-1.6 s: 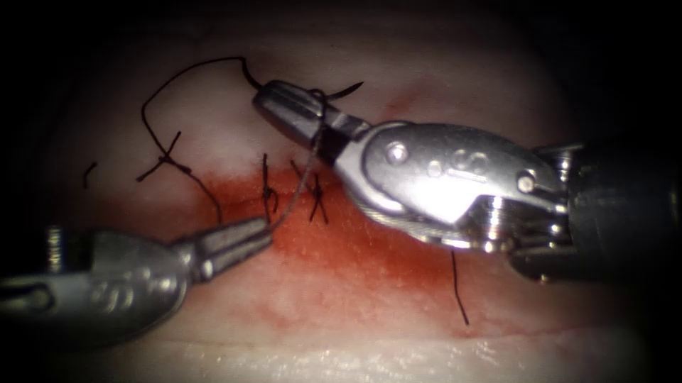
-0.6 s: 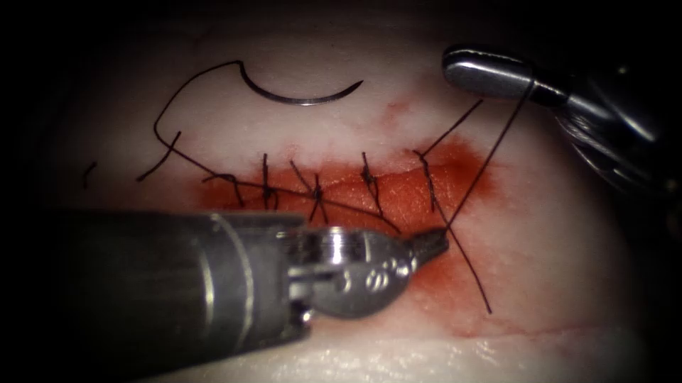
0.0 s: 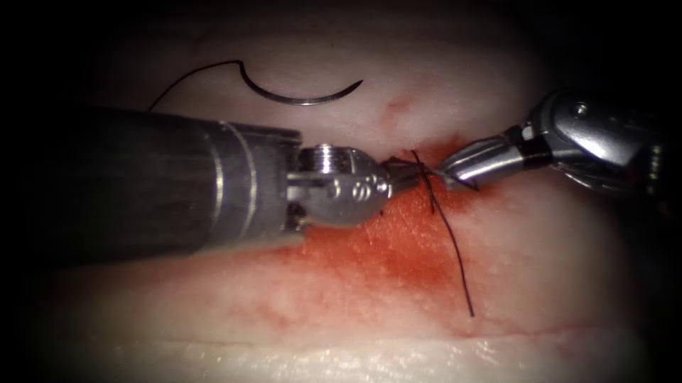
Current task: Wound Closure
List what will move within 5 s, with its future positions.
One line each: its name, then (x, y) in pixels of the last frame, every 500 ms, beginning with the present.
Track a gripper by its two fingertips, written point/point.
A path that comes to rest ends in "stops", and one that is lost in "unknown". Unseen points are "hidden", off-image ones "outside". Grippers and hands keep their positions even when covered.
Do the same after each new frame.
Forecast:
curved suture needle: (299, 98) (299, 98) (299, 98) (299, 98) (299, 98) (299, 98) (299, 98) (299, 98) (297, 107) (304, 121) (307, 126)
long black suture thread: (341, 170) (341, 168) (341, 166) (341, 166) (337, 172) (320, 190) (293, 218) (279, 239) (304, 266) stops
bent black thread scrap: hidden hidden hidden hidden hidden hidden (198, 213) (212, 245) (215, 248) (219, 252) (221, 255)
short black suture tail: (465, 281) (464, 281) (464, 281) (464, 281) (464, 281) (458, 266) (445, 228) (422, 115) (403, 105) (407, 99) (412, 89)
left gripper: (420, 166)/(421, 179) (408, 160)/(409, 172) (396, 154)/(397, 165) (388, 153)/(389, 164) (379, 159)/(380, 170) (368, 185)/(370, 196) (364, 233)/(367, 245) (374, 312)/(376, 323) outside outside outside
right gripper: (441, 180)/(437, 169) (416, 200)/(429, 213) (391, 221)/(421, 257) (402, 239)/(449, 286) (422, 255)/(477, 302) (424, 255)/(464, 291) (436, 234)/(443, 247) (409, 132)/(403, 118) (386, 120)/(380, 106) (390, 113)/(385, 99) (395, 111)/(391, 81)

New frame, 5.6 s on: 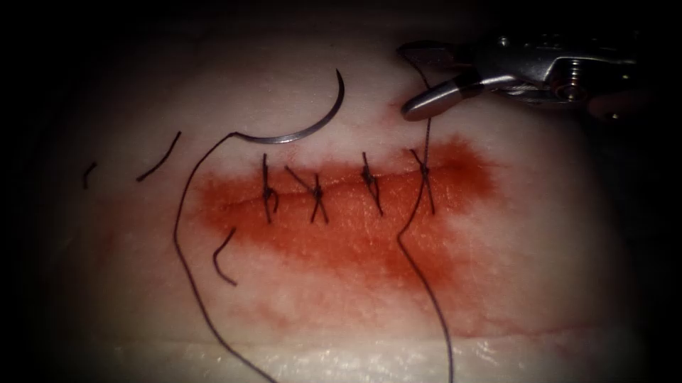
long black suture thread: (304, 266) (308, 227) (312, 188) (311, 163) (303, 157) (311, 161) (328, 172) (322, 174) (314, 170) (307, 163) (286, 142)
short black suture tail: (419, 73) (420, 75) (421, 76) (423, 76) (426, 76) (428, 76) (428, 76) (430, 75) (434, 74) (435, 88) (439, 128)
left gripper: outside outside outside (363, 129)/(361, 153) (349, 108)/(346, 126) (353, 128)/(350, 141) (379, 178)/(378, 191) (395, 174)/(394, 187) (401, 159)/(400, 171) (386, 136)/(385, 148) (347, 54)/(346, 67)
right gripper: (404, 113)/(400, 50) (373, 109)/(371, 65) (342, 106)/(342, 80) (326, 114)/(327, 99) (330, 140)/(332, 124) (349, 139)/(353, 122) (385, 105)/(392, 89) (399, 84)/(420, 63) (391, 65)/(440, 29) (396, 87)/(436, 56) (406, 109)/(422, 91)

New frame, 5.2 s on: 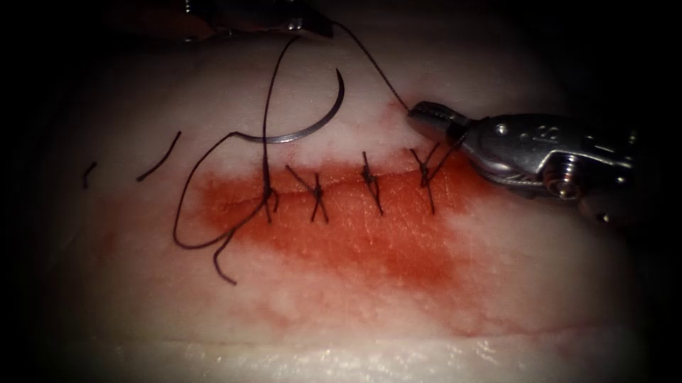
curved suture needle: (306, 126) (302, 107) (298, 88) (302, 77) (303, 77) (301, 85) (298, 98) (303, 107) (306, 114) (307, 118) (308, 119)
long black suture thread: (277, 133) (301, 104) (325, 74) (363, 74) (361, 71) (331, 75) (288, 85) (280, 100) (272, 122) (272, 128) (275, 154)
short black suture tail: (441, 144) (442, 178) (443, 212) (440, 216) (447, 226) (455, 232) (458, 233) (460, 233) stops
left gripper: (331, 21)/(330, 34) outside outside outside outside outside (198, 0)/(207, 6) (211, 9)/(221, 24) (227, 18)/(240, 40) (227, 35)/(241, 59) (233, 89)/(245, 115)
right gripper: (409, 118)/(417, 105) (418, 172)/(425, 160) (426, 227)/(434, 214) (420, 231)/(429, 218) (426, 249)/(450, 212) (427, 226)/(464, 172) (417, 166)/(460, 112) (373, 167)/(414, 109) (337, 155)/(377, 95) (340, 143)/(374, 93) (384, 114)/(397, 96)

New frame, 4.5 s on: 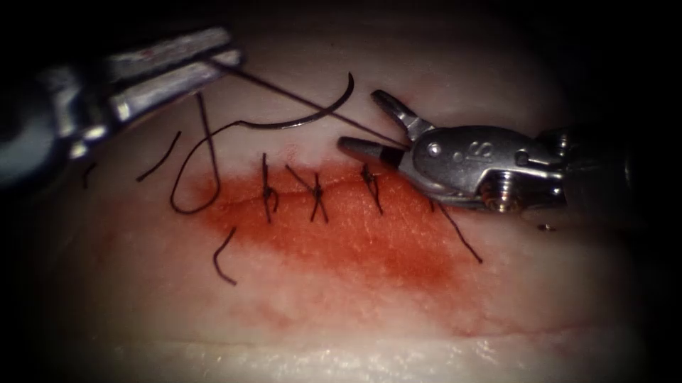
long black suture thread: (272, 128) (275, 154) (287, 266) (263, 261) (165, 128) (272, 298) (273, 303) (266, 307) (233, 306) (224, 303) (224, 303)
short black suture tail: (464, 235) (463, 231) (462, 231) (462, 231) (462, 231) (462, 231) (462, 231) (462, 231) (462, 231) (460, 230) (451, 226)
left gripper: (227, 35)/(241, 59) (233, 89)/(245, 115) (234, 246)/(241, 268) (262, 283)/(269, 288) outside outside outside (424, 77)/(452, 200) (461, 201)/(469, 264) (480, 231)/(486, 270) (476, 235)/(478, 246)
right gripper: (340, 143)/(374, 93) (384, 114)/(397, 96) (488, 143)/(526, 87) (565, 174)/(600, 126) (554, 191)/(591, 141) (548, 212)/(586, 155) (548, 221)/(584, 164) (545, 227)/(581, 170) (537, 225)/(574, 167) (536, 225)/(572, 167) (510, 227)/(540, 166)

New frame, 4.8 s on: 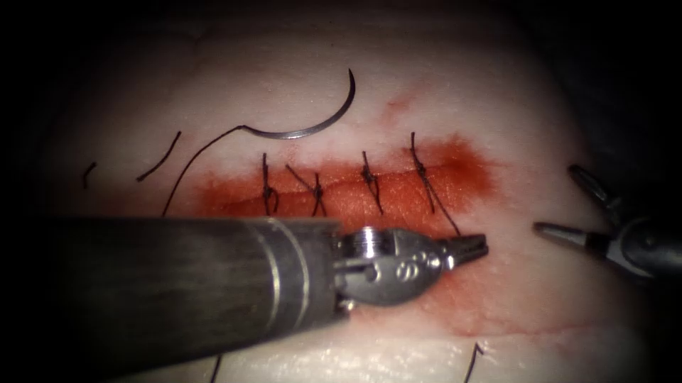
long black suture thread: (224, 303) (224, 303) (224, 303) (224, 303) (224, 303) (220, 299) (204, 283) (200, 284) stops
short black suture tail: (456, 230) (443, 221) (429, 212) (426, 211) (420, 216) (413, 239) (401, 289) (379, 304) (380, 292) stops
left gripper: (485, 239)/(487, 250) (463, 228)/(465, 239) (441, 216)/(443, 229) (441, 212)/(443, 226) (441, 217)/(444, 230) (436, 240)/(439, 253) (424, 275)/(431, 309) (357, 229)/(381, 358) (255, 180)/(277, 335) (167, 129)/(170, 262) (172, 117)/(177, 236)
right gripper: (535, 228)/(571, 169) (473, 225)/(494, 161) (412, 223)/(417, 154) (378, 217)/(378, 142) (362, 179)/(365, 153) (384, 180)/(391, 156) (500, 207)/(522, 135) (515, 156)/(548, 75) (503, 173)/(537, 89) (474, 213)/(501, 123) (487, 217)/(510, 128)

